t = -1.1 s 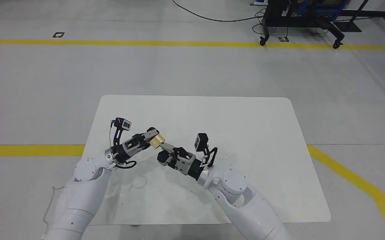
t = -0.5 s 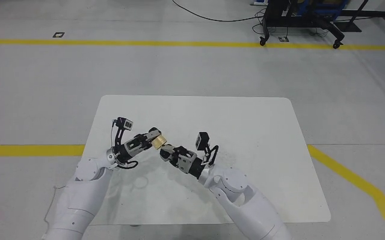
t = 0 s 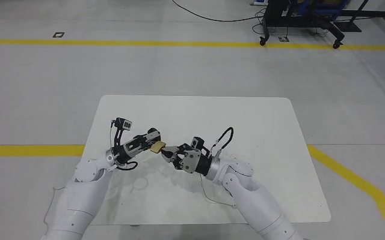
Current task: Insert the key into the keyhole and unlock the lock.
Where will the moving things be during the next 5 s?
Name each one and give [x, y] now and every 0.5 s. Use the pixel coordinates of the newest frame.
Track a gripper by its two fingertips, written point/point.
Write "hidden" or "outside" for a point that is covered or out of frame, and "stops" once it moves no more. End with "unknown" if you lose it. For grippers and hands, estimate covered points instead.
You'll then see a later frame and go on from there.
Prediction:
brass padlock: [156, 144] [155, 144] [153, 144] [151, 144] [150, 146] [152, 144] [158, 142] [165, 142] [167, 140] [165, 143] [164, 144]
small silver key: [163, 152] [163, 151] [161, 150] [158, 151] [156, 154] [159, 152] [164, 150] [171, 149] [173, 148] [171, 151] [171, 152]
robot's left gripper: [159, 132]/[159, 132] [160, 133]/[160, 133] [160, 132]/[160, 132] [160, 132]/[159, 131] [159, 131]/[159, 131] [157, 131]/[157, 131] [159, 135]/[144, 128] [165, 140]/[153, 135] [164, 140]/[164, 140] [166, 142]/[158, 139] [164, 140]/[164, 140]
robot's right gripper: [161, 149]/[161, 149] [161, 148]/[161, 149] [161, 142]/[159, 150] [158, 143]/[157, 152] [154, 152]/[154, 152] [156, 151]/[156, 151] [162, 149]/[162, 149] [169, 149]/[169, 149] [169, 147]/[169, 147] [169, 150]/[169, 150] [168, 153]/[168, 153]

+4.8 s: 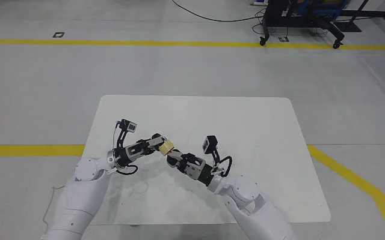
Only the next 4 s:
brass padlock: [164, 145] [164, 144] [162, 144] [153, 147] [160, 144] [190, 141] [201, 143] [198, 145] [198, 145]
small silver key: [170, 152] [171, 150] [168, 150] [153, 157] [161, 153] [194, 149] [205, 150] stops
robot's left gripper: [163, 139]/[163, 139] [163, 139]/[163, 139] [160, 138]/[160, 138] [160, 136]/[159, 136] [164, 132]/[164, 132] [189, 134]/[189, 134] [204, 136]/[204, 136] [190, 140]/[199, 141] [173, 128]/[199, 132]
robot's right gripper: [168, 152]/[168, 153] [170, 150]/[170, 150] [172, 148]/[172, 149] [183, 133]/[170, 162] [216, 123]/[200, 144] [229, 123]/[210, 142] stops

